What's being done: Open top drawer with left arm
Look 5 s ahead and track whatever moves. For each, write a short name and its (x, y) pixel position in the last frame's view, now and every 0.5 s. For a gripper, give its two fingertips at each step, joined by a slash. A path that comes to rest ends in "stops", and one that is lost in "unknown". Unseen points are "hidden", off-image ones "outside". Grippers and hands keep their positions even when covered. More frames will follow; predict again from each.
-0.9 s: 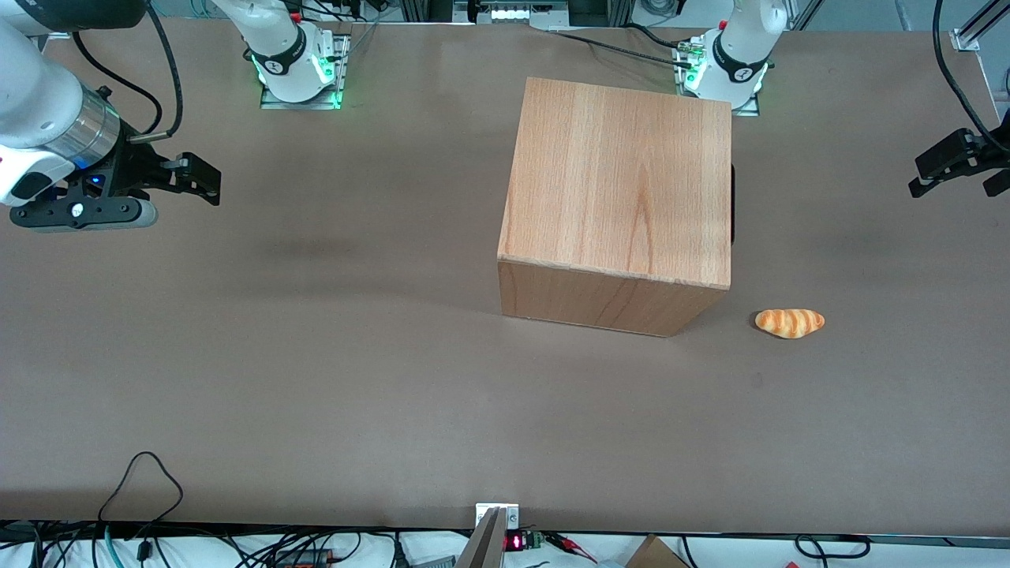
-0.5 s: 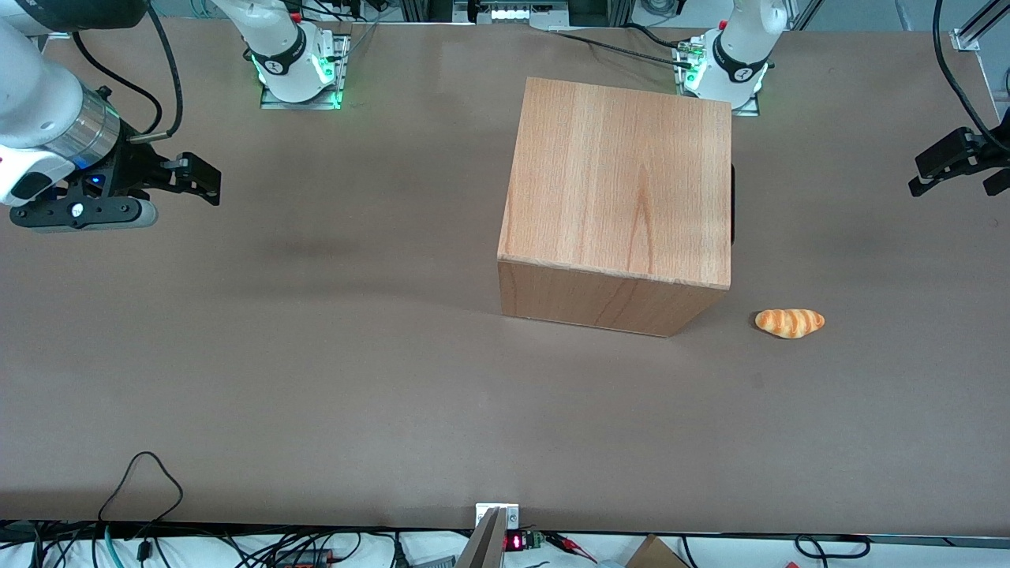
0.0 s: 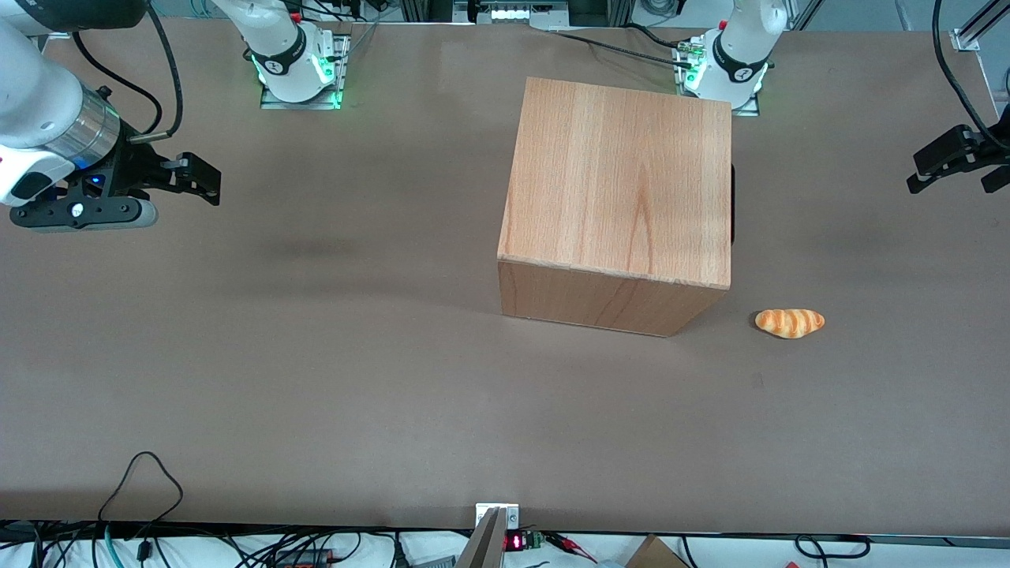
wooden top drawer with black handle: (641, 208) (641, 208) (641, 208) (641, 208) (641, 208) (641, 208) (641, 208) (649, 209) (666, 211) (688, 213) (715, 215)
right gripper: (909, 180)/(912, 191) (864, 181)/(867, 192) (798, 195)/(799, 205) (769, 201)/(769, 211) (742, 207)/(740, 216) (731, 204)/(731, 213) (732, 204)/(732, 212) (736, 209)/(735, 217) (751, 213)/(749, 220) (774, 214)/(772, 222) (803, 216)/(802, 224)

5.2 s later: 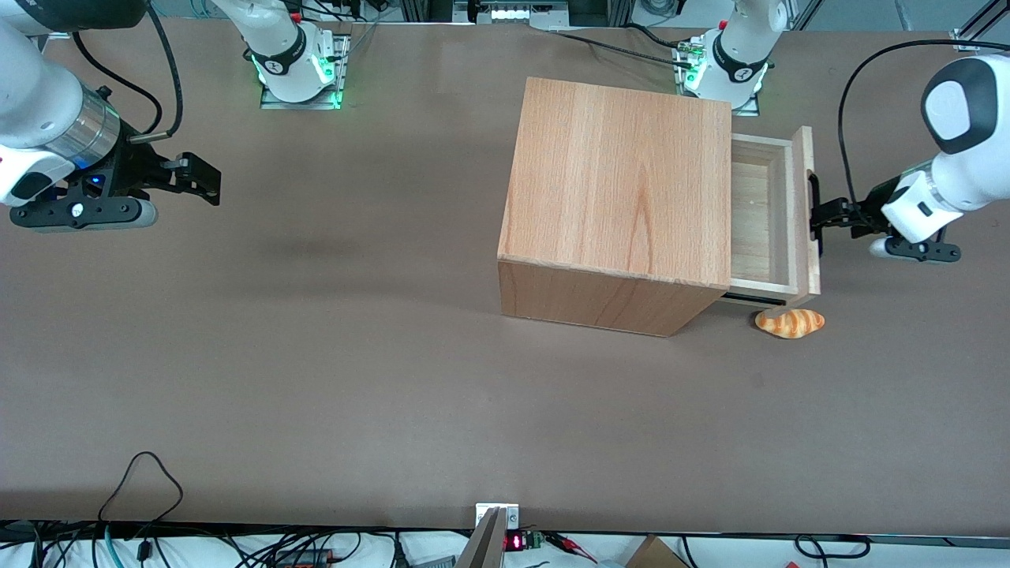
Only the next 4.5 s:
wooden top drawer with black handle: (724, 216) (751, 219) (756, 219) stops
right gripper: (813, 216)/(811, 224) (841, 215)/(839, 223) (858, 218)/(858, 226) (875, 221)/(877, 230) (920, 208)/(923, 217) (954, 186)/(957, 197) (941, 181)/(946, 192) (931, 177)/(936, 189) (925, 179)/(929, 192) (918, 185)/(922, 197)

